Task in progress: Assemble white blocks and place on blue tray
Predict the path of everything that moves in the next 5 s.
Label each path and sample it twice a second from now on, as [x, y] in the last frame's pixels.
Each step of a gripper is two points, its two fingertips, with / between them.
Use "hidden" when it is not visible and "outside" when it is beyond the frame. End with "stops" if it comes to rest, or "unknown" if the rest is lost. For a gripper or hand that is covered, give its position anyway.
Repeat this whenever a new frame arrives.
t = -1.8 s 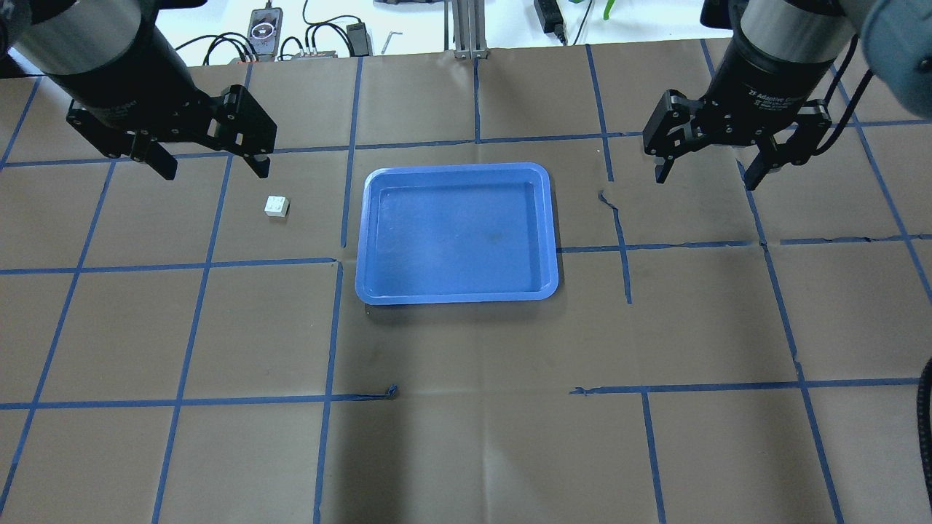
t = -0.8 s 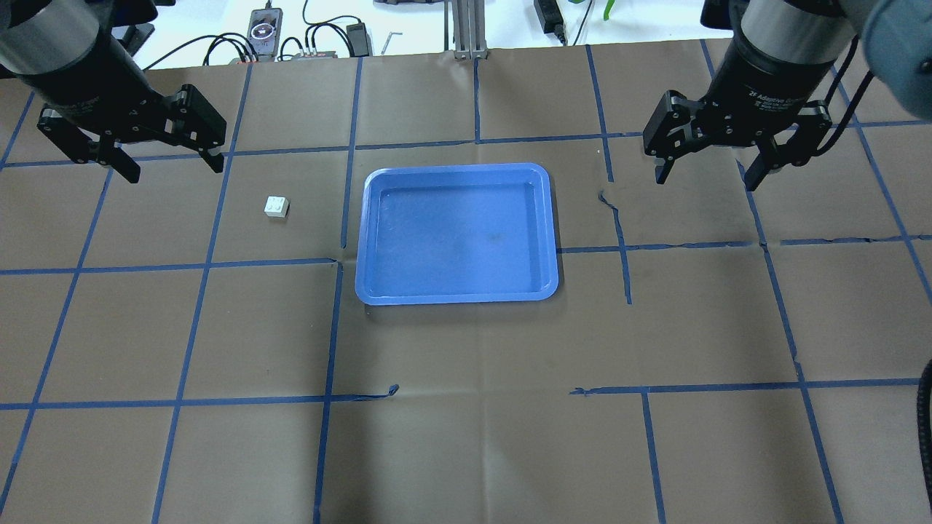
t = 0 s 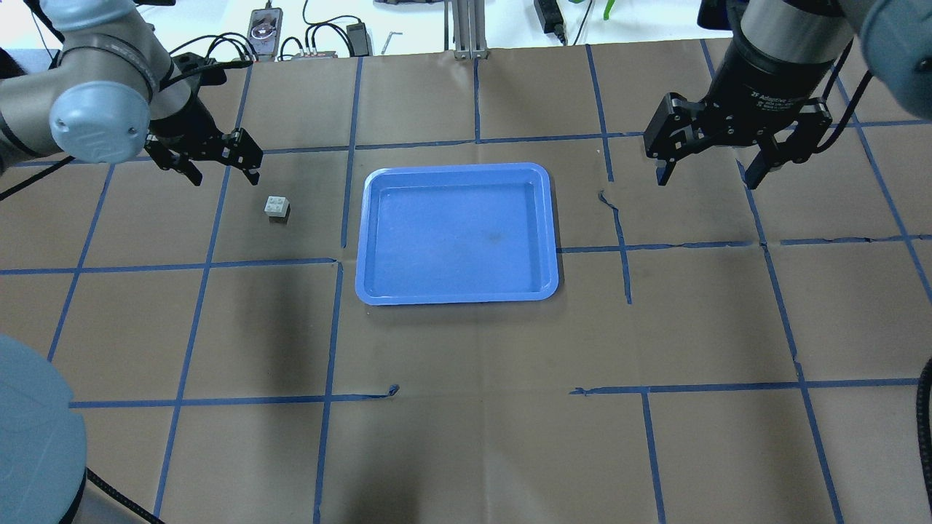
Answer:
white block: [277, 207] [277, 207] [277, 207] [277, 207] [275, 206] [271, 199] [351, 200] [420, 221] hidden hidden hidden
robot's left gripper: [201, 181]/[254, 179] [229, 194]/[276, 196] [240, 201]/[284, 204] [251, 201]/[292, 205] [261, 206]/[292, 208] [268, 201]/[285, 203] [339, 193]/[355, 199] [427, 218]/[439, 231] [447, 230]/[452, 247] [450, 237]/[453, 254] [450, 247]/[453, 269]
robot's right gripper: [663, 180]/[743, 183] [670, 184]/[737, 163] [694, 177]/[721, 129] [741, 126]/[733, 75] [741, 100]/[724, 55] [736, 117]/[718, 75] [706, 134]/[693, 95] [680, 147]/[670, 108] [675, 156]/[666, 119] [671, 165]/[662, 129] [667, 161]/[659, 132]

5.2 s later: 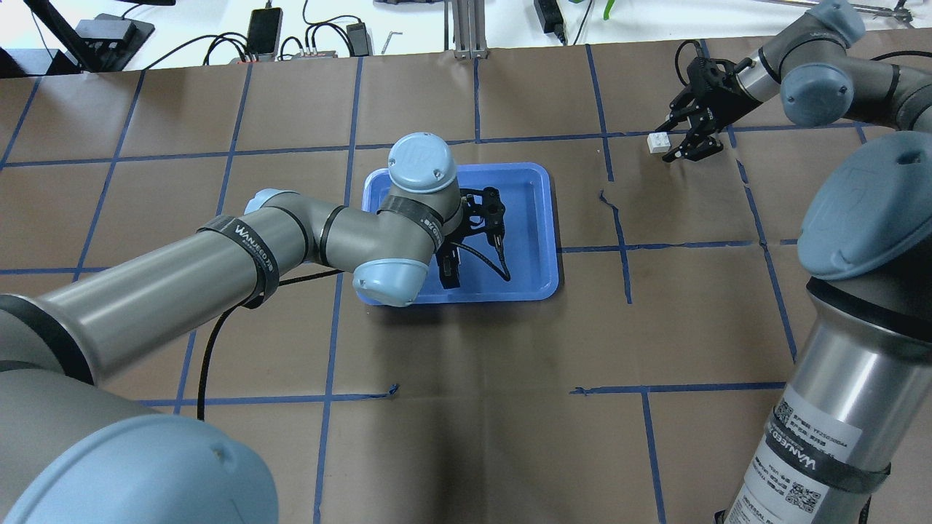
white block: [658, 143] [658, 141] [657, 134] [642, 123] [592, 122] [521, 141] [485, 192] [486, 224] [481, 238] [474, 248] [469, 253]
robot's left gripper: [449, 241]/[453, 275] [441, 222]/[447, 269] [395, 216]/[401, 270] [347, 207]/[356, 267] [312, 186]/[346, 239] [226, 167]/[289, 202] [176, 173]/[254, 182] [184, 174]/[263, 165] [195, 177]/[273, 168] [206, 187]/[283, 180] [207, 191]/[284, 184]
robot's right gripper: [665, 158]/[659, 133] [664, 152]/[659, 133] [664, 143]/[660, 128] [653, 130]/[649, 114] [595, 127]/[593, 112] [523, 153]/[524, 136] [487, 203]/[490, 186] [488, 235]/[491, 217] [484, 249]/[486, 231] [478, 257]/[480, 239] [472, 263]/[474, 246]

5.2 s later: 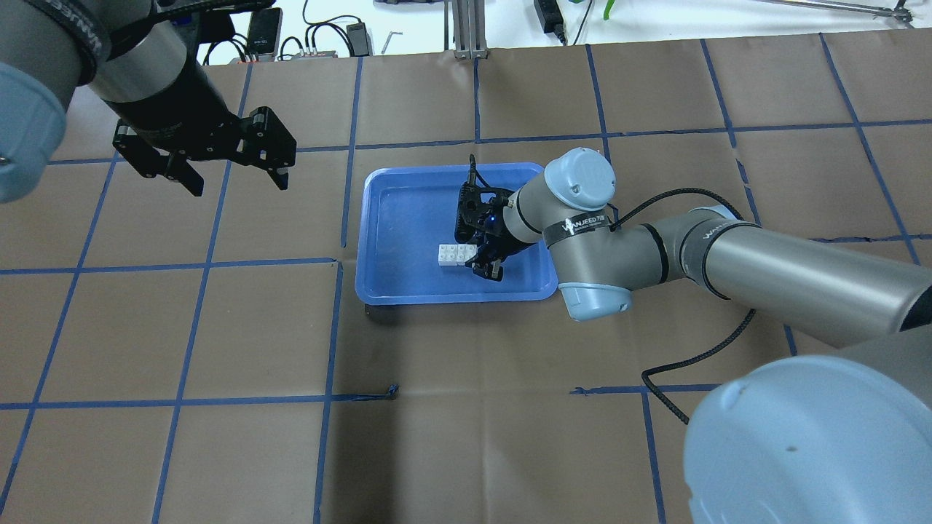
robot's right gripper: [471, 264]/[472, 246] [470, 265]/[472, 248] [470, 265]/[472, 248] [470, 265]/[472, 247] [470, 266]/[472, 246] [470, 266]/[472, 244] [470, 265]/[476, 220] [480, 232]/[495, 188] [534, 184]/[563, 148] [602, 170]/[651, 141] [631, 180]/[700, 168]

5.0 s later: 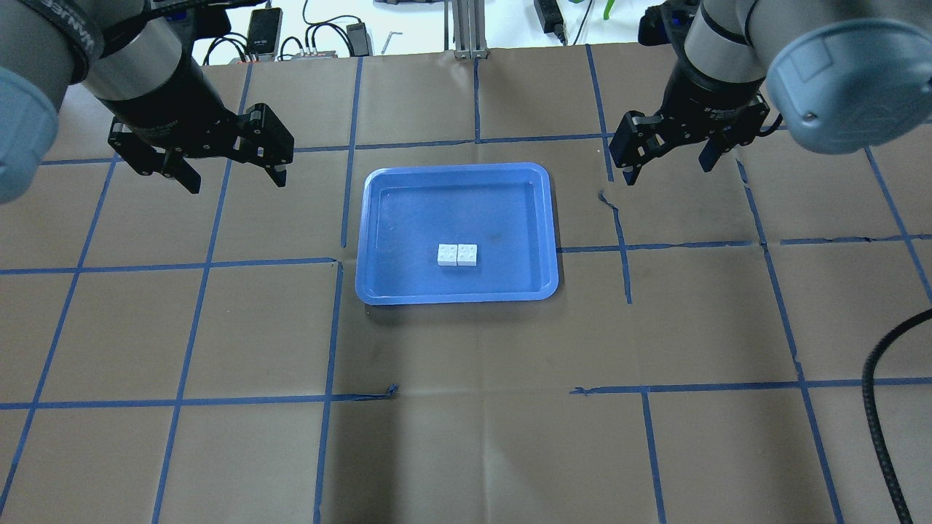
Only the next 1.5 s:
robot's right gripper: [631, 180]/[700, 168] [644, 193]/[723, 188] [656, 182]/[735, 179] [661, 179]/[741, 178]

